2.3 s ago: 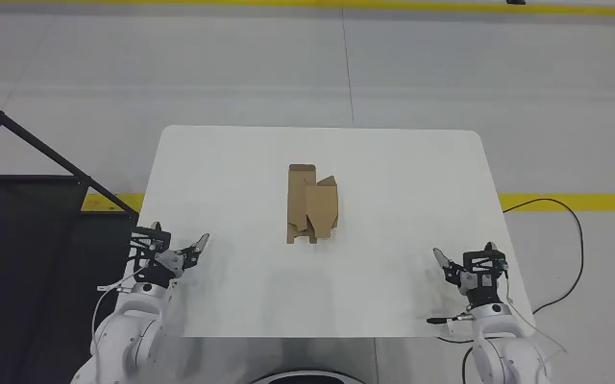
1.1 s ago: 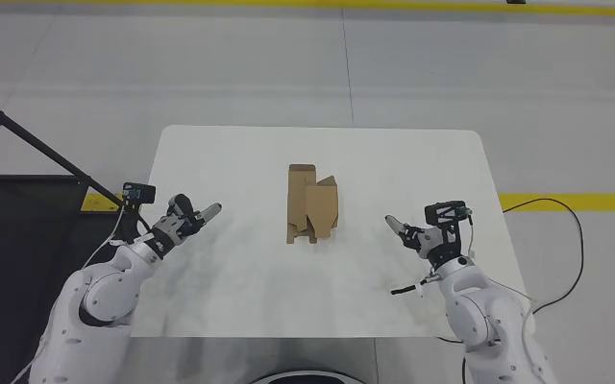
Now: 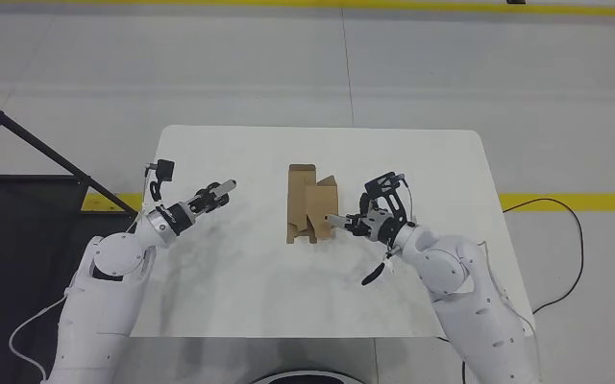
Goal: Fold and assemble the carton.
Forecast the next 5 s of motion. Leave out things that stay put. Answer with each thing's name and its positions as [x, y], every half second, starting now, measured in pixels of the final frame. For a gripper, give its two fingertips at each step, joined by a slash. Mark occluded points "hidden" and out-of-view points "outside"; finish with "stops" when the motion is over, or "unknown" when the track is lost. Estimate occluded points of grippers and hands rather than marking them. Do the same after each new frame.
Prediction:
brown cardboard carton: [311, 204] [311, 204] [311, 204] [311, 204] [303, 199] [305, 195] [308, 205] [307, 214] [300, 217] [298, 219] [295, 223]
robot's left gripper: [223, 190]/[233, 182] [233, 194]/[244, 186] [231, 193]/[244, 184] [227, 192]/[240, 183] [224, 191]/[235, 181] [226, 189]/[222, 177] [242, 196]/[224, 196] [269, 207]/[249, 219] [284, 209]/[271, 220] [285, 218]/[282, 232] [284, 226]/[284, 226]
robot's right gripper: [325, 219]/[363, 199] [318, 218]/[357, 203] [320, 206]/[347, 201] [316, 207]/[338, 203] [324, 203]/[325, 203] [330, 204]/[330, 204] [340, 223]/[340, 223] [332, 226]/[332, 225] [330, 225]/[330, 225] [328, 227]/[328, 226] [326, 231]/[326, 231]

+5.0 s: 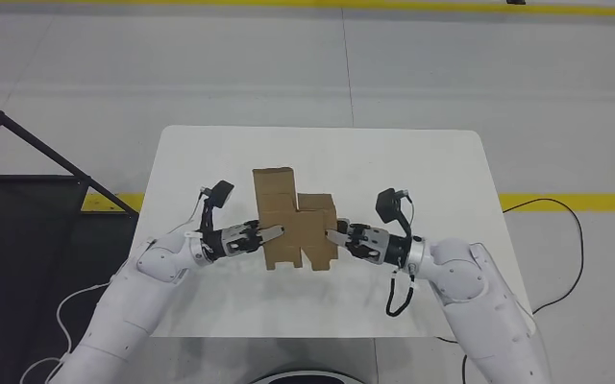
brown cardboard carton: [295, 223] [297, 227] [297, 230] [299, 229] [300, 238] [299, 250] [295, 244] [293, 239] [293, 243] [295, 243] [301, 231]
robot's left gripper: [284, 226]/[284, 226] [284, 227]/[284, 228] [286, 233]/[286, 234] [282, 224]/[280, 232] [245, 199]/[230, 222] [246, 202]/[232, 226] [251, 199]/[249, 230] [248, 192]/[247, 222] [252, 190]/[254, 219] [263, 189]/[263, 210] [244, 181]/[236, 202]
robot's right gripper: [326, 231]/[326, 231] [323, 250]/[334, 221] [320, 251]/[331, 222] [320, 231]/[321, 231] [323, 251]/[323, 250] [324, 250]/[324, 249] [315, 250]/[316, 249] [317, 250]/[317, 250] [316, 250]/[316, 250] [319, 256]/[319, 255] [324, 241]/[325, 240]

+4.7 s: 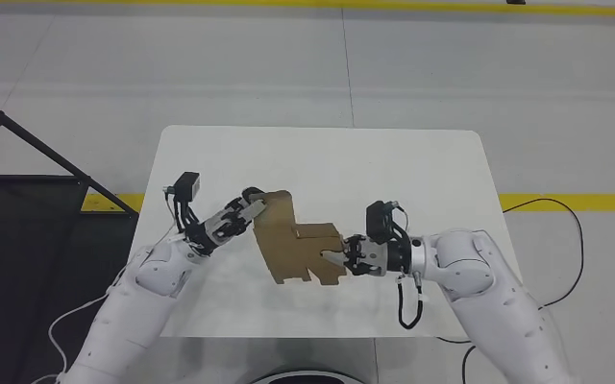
brown cardboard carton: [297, 241] [304, 224] [302, 224] [299, 225] [297, 227] [293, 230] [294, 234] [297, 242] [301, 253] stops
robot's left gripper: [264, 190]/[263, 204] [249, 192]/[236, 221] [266, 205]/[269, 246] [270, 206]/[277, 253] [276, 209]/[284, 258] [280, 209]/[289, 260] [283, 211]/[292, 263] [252, 187]/[260, 236] [263, 189]/[264, 236] [275, 205]/[273, 229] [280, 215]/[277, 239]
robot's right gripper: [320, 252]/[320, 252] [326, 235]/[326, 235] [322, 236]/[322, 236] [321, 239]/[322, 238] [320, 239]/[320, 239] [316, 242]/[316, 240] [313, 244]/[313, 243] [318, 247]/[318, 247] [321, 264]/[322, 264] stops

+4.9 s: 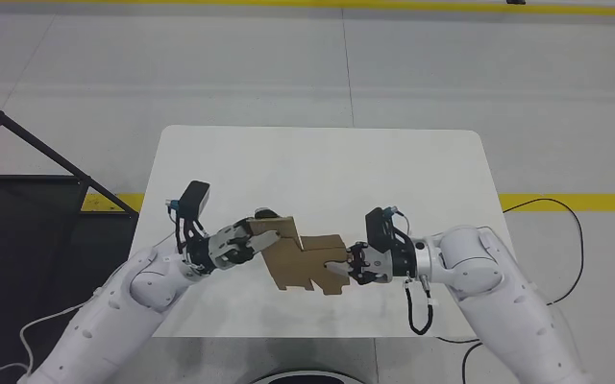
brown cardboard carton: [301, 257] [296, 257] [290, 256] [284, 252] [277, 244] [281, 238] [283, 232] [283, 228] [282, 231] [286, 242] [288, 252]
robot's left gripper: [280, 214]/[277, 238] [281, 225]/[280, 229] [275, 225]/[275, 226] [264, 227]/[264, 228] [258, 217]/[258, 218] [262, 212]/[262, 213] [264, 206]/[264, 207] [266, 202]/[267, 203] [270, 203]/[270, 204] [277, 221]/[277, 222] [280, 227]/[280, 228]
robot's right gripper: [323, 264]/[323, 263] [324, 264]/[324, 263] [326, 281]/[327, 247] [323, 286]/[341, 229] [310, 287]/[343, 230] [308, 286]/[341, 229] [294, 284]/[331, 227] [280, 278]/[323, 224] [273, 282]/[314, 225] [295, 294]/[326, 229] [289, 303]/[318, 235]

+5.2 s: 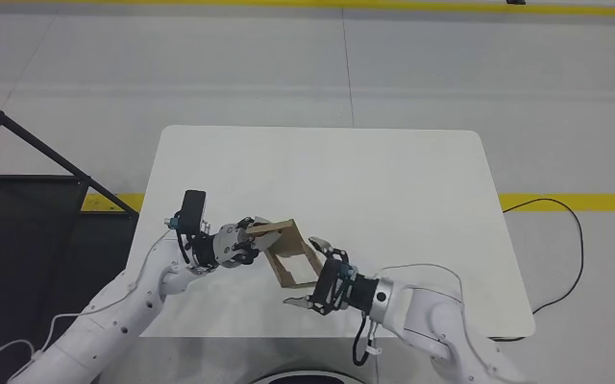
brown cardboard carton: [288, 254] [285, 260] [285, 263] [292, 272] [293, 276] [290, 273] [288, 268] [287, 267] [287, 266] [286, 264] [284, 262]
robot's left gripper: [281, 228]/[281, 229] [284, 232]/[284, 233] [287, 238]/[287, 239] [296, 245]/[296, 246] [302, 246]/[302, 246] [303, 242]/[302, 243] [303, 240]/[302, 241] [296, 231]/[296, 232] [298, 233]/[298, 234] [294, 225]/[294, 226] [296, 227]/[296, 228]
robot's right gripper: [285, 306]/[312, 236] [281, 323]/[300, 247] [299, 316]/[315, 241] [312, 328]/[318, 250] [298, 334]/[301, 254] [287, 329]/[294, 250] [281, 322]/[293, 244] [284, 324]/[298, 245] [282, 323]/[295, 244] [281, 323]/[296, 244] [273, 317]/[291, 240]

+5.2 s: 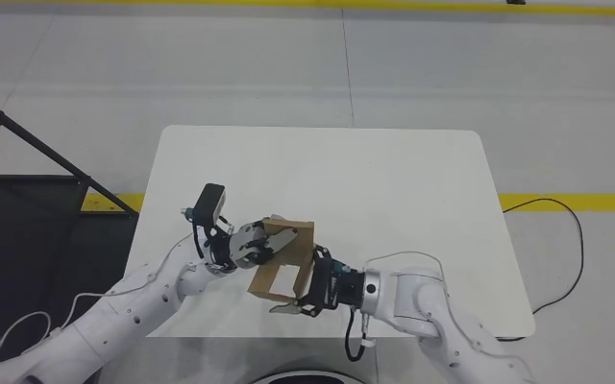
brown cardboard carton: [283, 261] [283, 261] [284, 260] [284, 259] [283, 257] [275, 244] [267, 230] [268, 218] [268, 204] stops
robot's left gripper: [297, 228]/[297, 228] [298, 228]/[298, 229] [298, 228]/[298, 229] [291, 222]/[291, 223] [294, 225]/[294, 226] [294, 224]/[294, 225] [257, 186]/[257, 186] [261, 185]/[260, 186] [249, 155]/[249, 155] [251, 154]/[251, 154] [254, 152]/[254, 152]
robot's right gripper: [271, 315]/[290, 238] [269, 313]/[289, 237] [268, 314]/[288, 237] [284, 319]/[301, 241] [278, 317]/[294, 239] [280, 312]/[297, 234] [303, 298]/[322, 228] [304, 298]/[322, 230] [307, 286]/[334, 221] [309, 276]/[342, 216] [319, 267]/[359, 211]

